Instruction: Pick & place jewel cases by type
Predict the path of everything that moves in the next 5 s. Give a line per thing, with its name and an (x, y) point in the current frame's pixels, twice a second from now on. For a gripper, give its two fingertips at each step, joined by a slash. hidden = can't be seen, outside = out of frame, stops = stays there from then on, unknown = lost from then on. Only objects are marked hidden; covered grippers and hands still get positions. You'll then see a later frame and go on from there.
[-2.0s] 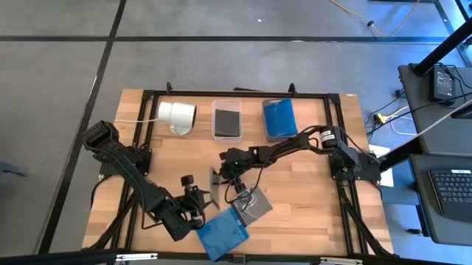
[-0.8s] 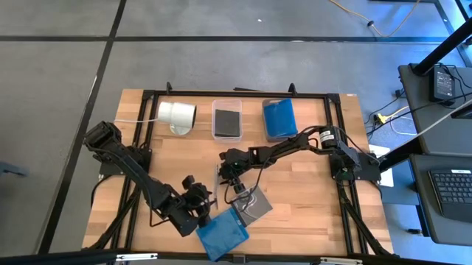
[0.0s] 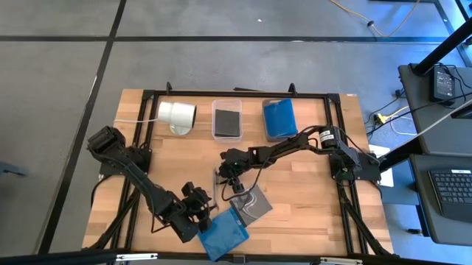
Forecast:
robot's right gripper: (221, 187)/(219, 180) (221, 185)/(219, 178) (221, 183)/(218, 176) (222, 180)/(220, 173) (223, 181)/(221, 173) (229, 180)/(227, 173) (240, 175)/(235, 169) (229, 168)/(224, 162) (229, 171)/(223, 166) (227, 181)/(220, 176) (233, 186)/(226, 180)

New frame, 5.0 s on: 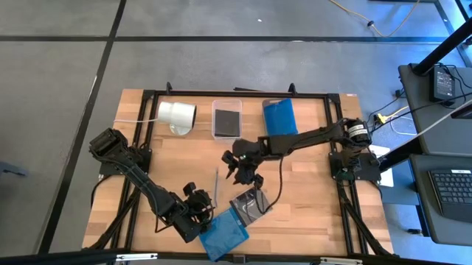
robot's left gripper: (212, 200)/(215, 207) (213, 200)/(215, 207) (210, 204)/(214, 212) (209, 202)/(215, 214) (210, 214)/(218, 224) (195, 221)/(207, 226) (215, 220)/(225, 228) (214, 211)/(226, 218) (212, 206)/(223, 211) (212, 203)/(224, 209) (213, 202)/(221, 205)
robot's right gripper: (233, 186)/(226, 180) (230, 189)/(226, 182) (231, 189)/(226, 182) (234, 183)/(229, 176) (233, 173)/(230, 166) (235, 180)/(231, 173) (236, 189)/(232, 182) stops

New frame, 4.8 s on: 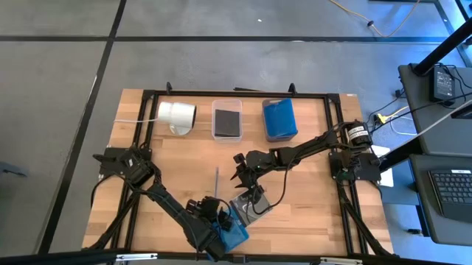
black and clear jewel case: (216, 188) (217, 188) (221, 188) (217, 183) (221, 168) (224, 139) (219, 111) (213, 106) (222, 108) (223, 114) (224, 119)
robot's left gripper: (211, 202)/(221, 206) (215, 201)/(220, 203) (217, 202)/(218, 202) (214, 197)/(215, 197) (216, 184)/(218, 184) (226, 145)/(228, 146) (218, 124)/(219, 124) (214, 123)/(215, 123) (227, 119)/(228, 119) (227, 130)/(228, 130) (227, 133)/(228, 132)
robot's right gripper: (235, 188)/(230, 181) (235, 188)/(231, 181) (235, 188)/(231, 181) (244, 184)/(240, 177) (252, 172)/(250, 164) stops

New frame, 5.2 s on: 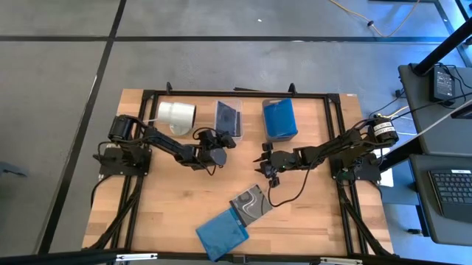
robot's left gripper: (226, 133)/(228, 132) (227, 133)/(228, 133) (226, 133)/(229, 132) (229, 133)/(233, 133) (229, 131)/(233, 132) (231, 137)/(235, 138) (227, 136)/(231, 138) (230, 181)/(232, 185) (233, 182)/(236, 187) (244, 177)/(246, 182) (245, 185)/(245, 191)
robot's right gripper: (254, 170)/(253, 163) (254, 170)/(253, 163) (254, 170)/(253, 163) (254, 170)/(253, 163) (255, 170)/(253, 163) (255, 170)/(253, 163) (255, 170)/(253, 163) (255, 170)/(253, 163) (253, 173)/(252, 165) (251, 173)/(249, 165) (265, 190)/(263, 182)

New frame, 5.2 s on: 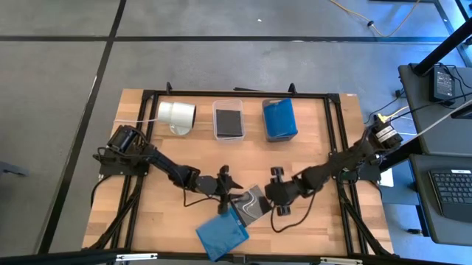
black and clear jewel case: (251, 205) (251, 205) (250, 204) (247, 202) (246, 201) (246, 197) stops
robot's left gripper: (244, 189)/(244, 195) (233, 198)/(232, 204) (231, 198)/(230, 204) (230, 191)/(229, 197) (230, 188)/(229, 194) (230, 178)/(231, 184) (230, 180)/(230, 186) (225, 185)/(225, 191) (222, 184)/(222, 190) (227, 188)/(226, 193) (228, 190)/(226, 196)
robot's right gripper: (267, 198)/(266, 190) (270, 209)/(269, 201) (265, 212)/(265, 204) (258, 194)/(259, 186) (257, 188)/(258, 180) (257, 187)/(257, 180) (263, 206)/(263, 197) (266, 207)/(268, 199) (265, 207)/(266, 199) stops

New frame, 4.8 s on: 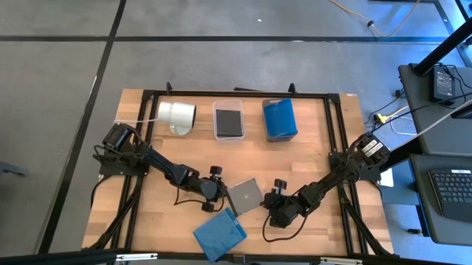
robot's left gripper: (227, 190)/(226, 196) (226, 191)/(225, 197) (226, 191)/(225, 197) (227, 193)/(226, 199) (228, 196)/(227, 201) (229, 199)/(226, 204) (235, 199)/(232, 204) (235, 193)/(233, 198) (235, 192)/(233, 196) (235, 197)/(232, 200) (234, 197)/(232, 199)
robot's right gripper: (263, 204)/(265, 196) (262, 204)/(263, 196) (261, 204)/(262, 196) (261, 203)/(262, 195) (261, 202)/(262, 194) (261, 201)/(261, 193) (258, 200)/(259, 192) (258, 199)/(258, 191) (258, 199)/(258, 191) (257, 198)/(257, 190) (255, 196)/(255, 188)

